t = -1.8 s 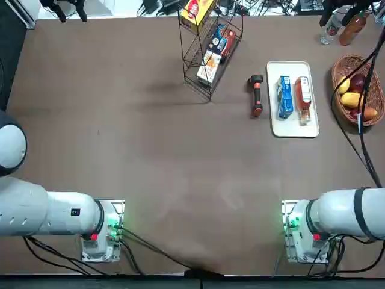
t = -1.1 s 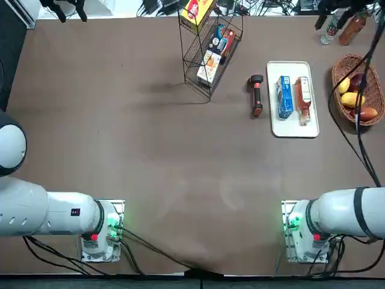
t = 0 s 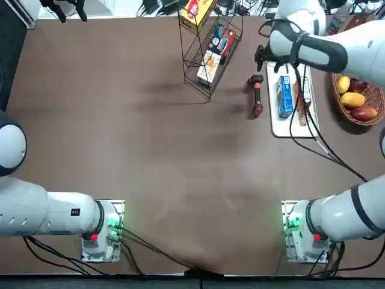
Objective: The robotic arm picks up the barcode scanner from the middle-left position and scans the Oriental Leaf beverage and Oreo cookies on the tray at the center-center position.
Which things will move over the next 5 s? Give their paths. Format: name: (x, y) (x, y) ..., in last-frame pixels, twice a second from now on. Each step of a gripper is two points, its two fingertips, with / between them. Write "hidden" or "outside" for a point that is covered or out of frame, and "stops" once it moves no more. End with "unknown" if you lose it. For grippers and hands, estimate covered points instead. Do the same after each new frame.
black and red barcode scanner: (257, 95) (257, 95) (257, 95) (257, 95) (257, 95) (257, 95) (257, 95) (257, 95) (257, 95) (257, 95) (268, 82)
right gripper: (258, 71)/(276, 72) (251, 84)/(268, 86) (251, 92)/(266, 96) (251, 93)/(266, 97) (250, 94)/(266, 98) (250, 95)/(265, 98) (250, 95)/(265, 98) (250, 95)/(265, 98) (252, 95)/(263, 98) (253, 96)/(261, 98) (263, 84)/(272, 86)

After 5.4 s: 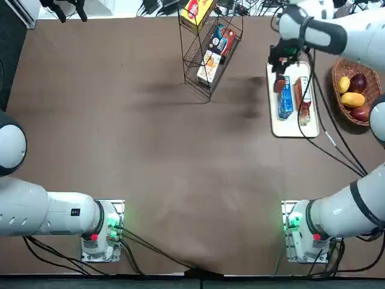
black and red barcode scanner: (279, 70) (291, 73) (293, 76) (295, 79) (295, 79) (298, 78) (307, 75) (314, 76) stops
right gripper: (274, 72)/(282, 73) (286, 74)/(294, 75) (289, 77)/(297, 78) (291, 80)/(298, 81) (290, 80)/(298, 81) (294, 79)/(302, 80) (304, 77)/(312, 77) (310, 78)/(319, 78) stops

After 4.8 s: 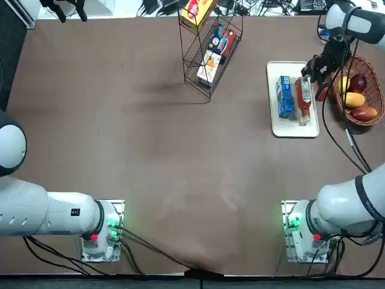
black and red barcode scanner: (316, 78) (312, 76) (301, 69) (286, 70) (272, 71) (263, 77) (259, 81) (257, 86) (255, 90) (253, 95) (252, 96)
right gripper: (312, 82)/(321, 81) (309, 79)/(317, 79) (298, 72)/(306, 72) (282, 72)/(290, 72) (268, 73)/(276, 74) (259, 79)/(267, 80) (255, 84)/(263, 85) (253, 88)/(261, 90) (251, 93)/(259, 95) (249, 97)/(257, 99) (248, 98)/(259, 100)

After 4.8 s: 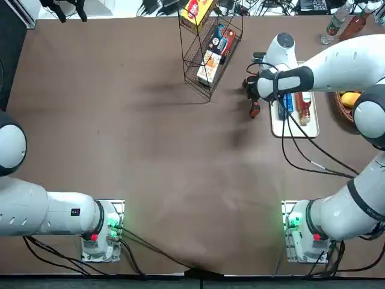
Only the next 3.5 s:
right gripper: (248, 98)/(257, 100) (247, 98)/(262, 101) (246, 91)/(262, 93) (257, 67)/(273, 69) (278, 46)/(297, 47) (305, 31)/(325, 28) (322, 17)/(344, 14) (325, 21)/(347, 19)

